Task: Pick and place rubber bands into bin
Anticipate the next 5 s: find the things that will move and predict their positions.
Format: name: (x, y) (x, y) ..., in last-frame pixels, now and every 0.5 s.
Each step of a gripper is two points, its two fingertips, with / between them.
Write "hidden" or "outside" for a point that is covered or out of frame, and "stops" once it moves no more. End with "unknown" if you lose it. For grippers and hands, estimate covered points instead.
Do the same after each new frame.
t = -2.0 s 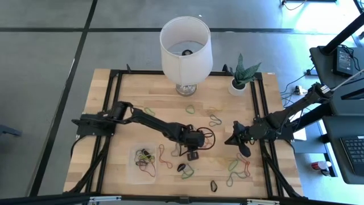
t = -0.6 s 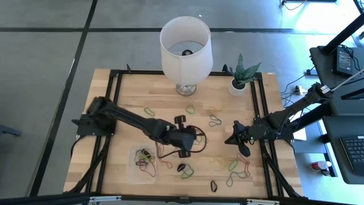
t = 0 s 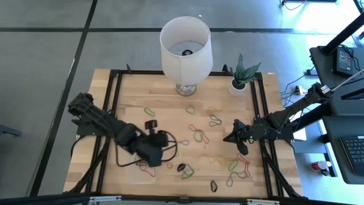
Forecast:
red rubber band: hidden (151, 164) hidden hidden hidden (143, 165) stops
robot's left gripper: (164, 143)/(164, 143) (145, 157)/(145, 157) (142, 162)/(142, 162) (144, 170)/(144, 170) (143, 162)/(141, 166) (144, 159)/(143, 165) (148, 150)/(148, 151) (154, 147)/(154, 147) (151, 130)/(151, 130) stops
robot's right gripper: (223, 141)/(223, 141) (220, 135)/(220, 135) (211, 139)/(211, 139) (203, 144)/(203, 144) (202, 144)/(202, 144) (202, 144)/(202, 144) (201, 140)/(201, 140) (208, 136)/(208, 136) (192, 145)/(192, 144) (183, 165)/(182, 160) (183, 167)/(182, 163)

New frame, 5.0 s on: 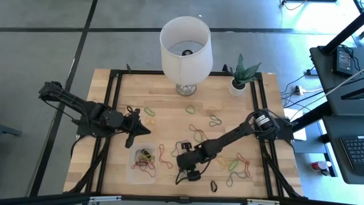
black rubber band: hidden (167, 165) (147, 158) (142, 158) (145, 159) stops
robot's left gripper: (151, 133)/(151, 133) (151, 131)/(151, 131) (152, 130)/(152, 130) (152, 130)/(152, 130) (152, 130)/(152, 130) (151, 128)/(151, 128) (149, 119)/(150, 120) (145, 108)/(148, 110) (144, 109)/(146, 111) (147, 108)/(147, 108) (150, 105)/(150, 105)
robot's right gripper: (182, 166)/(182, 164) (165, 162)/(165, 162) (145, 155)/(145, 155) (146, 158)/(146, 154) (156, 156)/(156, 155) (172, 150)/(172, 150) (204, 133)/(204, 133) (215, 125)/(215, 125) (215, 123)/(215, 123) (214, 118)/(214, 118) (215, 118)/(215, 118)

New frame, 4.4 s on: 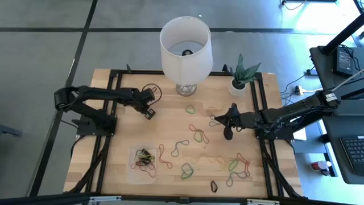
robot's left gripper: (147, 110)/(147, 110) (150, 103)/(150, 104) (151, 124)/(151, 124) (145, 153)/(145, 153) (143, 168)/(143, 168) (141, 171)/(142, 172) (142, 171)/(145, 175) (145, 165)/(147, 167) (162, 155)/(162, 155) (153, 151)/(153, 151) (146, 145)/(146, 145)
robot's right gripper: (214, 119)/(214, 118) (214, 118)/(214, 118) (215, 122)/(215, 121) (214, 126)/(214, 125) (214, 126)/(214, 126) (215, 127)/(215, 127) (215, 127)/(215, 127) (207, 129)/(207, 128) (190, 137)/(190, 134) (180, 145)/(180, 139) (180, 144)/(180, 139)

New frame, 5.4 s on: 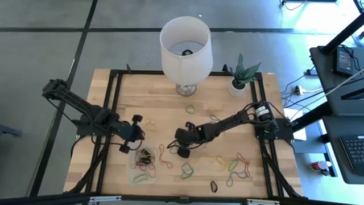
dark green rubber band: (177, 146) (162, 147) (143, 155) (142, 157) (142, 156) (143, 156) stops
robot's left gripper: (144, 139)/(144, 139) (143, 131)/(143, 131) (143, 131)/(143, 131) (143, 131)/(143, 131) (143, 131)/(143, 131) (143, 131)/(143, 131) (145, 129)/(145, 129) (150, 122)/(151, 124) (148, 117)/(150, 121) (156, 123)/(156, 123) (163, 118)/(163, 118)
robot's right gripper: (180, 145)/(180, 144) (160, 142)/(160, 142) (146, 151)/(146, 151) (145, 156)/(145, 155) (145, 156)/(145, 153) (148, 152)/(148, 151) (181, 146)/(181, 145) (204, 137)/(204, 137) (219, 132)/(219, 132) stops

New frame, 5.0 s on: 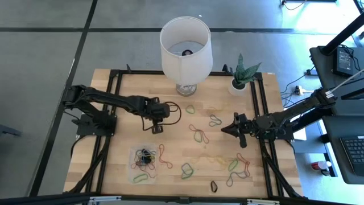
robot's left gripper: (163, 118)/(163, 118) (161, 121)/(161, 122) (155, 145)/(155, 145) (143, 168)/(143, 169) (143, 171)/(145, 174) (153, 163)/(157, 166) (193, 143)/(193, 143) (203, 140)/(203, 140) (184, 136)/(184, 136) (174, 117)/(174, 117) (169, 118)/(169, 118)
robot's right gripper: (221, 131)/(221, 130) (221, 131)/(221, 131) (225, 142)/(225, 142) (226, 145)/(226, 145) (226, 145)/(226, 145) (227, 146)/(226, 146) (224, 141)/(224, 141) (222, 127)/(222, 127) (216, 123)/(216, 123) (217, 120)/(220, 118) (220, 123)/(222, 121)

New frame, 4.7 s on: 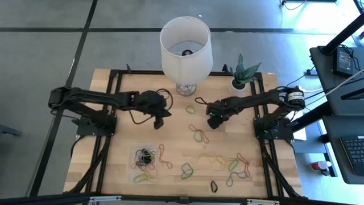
robot's left gripper: (171, 115)/(171, 115) (169, 122)/(169, 122) (169, 128)/(169, 128) (159, 129)/(159, 129) (151, 126)/(151, 126) (151, 127)/(151, 127) (150, 128)/(150, 128) (152, 132)/(152, 132) (165, 141)/(165, 141) (173, 150)/(172, 153) (172, 159)/(171, 166)
robot's right gripper: (219, 120)/(222, 118) (221, 123)/(221, 123) (216, 132)/(217, 132) (198, 140)/(198, 140) (151, 150)/(151, 150) (144, 159)/(144, 158) (145, 163)/(148, 158) (169, 161)/(169, 161) (188, 163)/(188, 163) (214, 158)/(214, 158) (217, 158)/(217, 158)

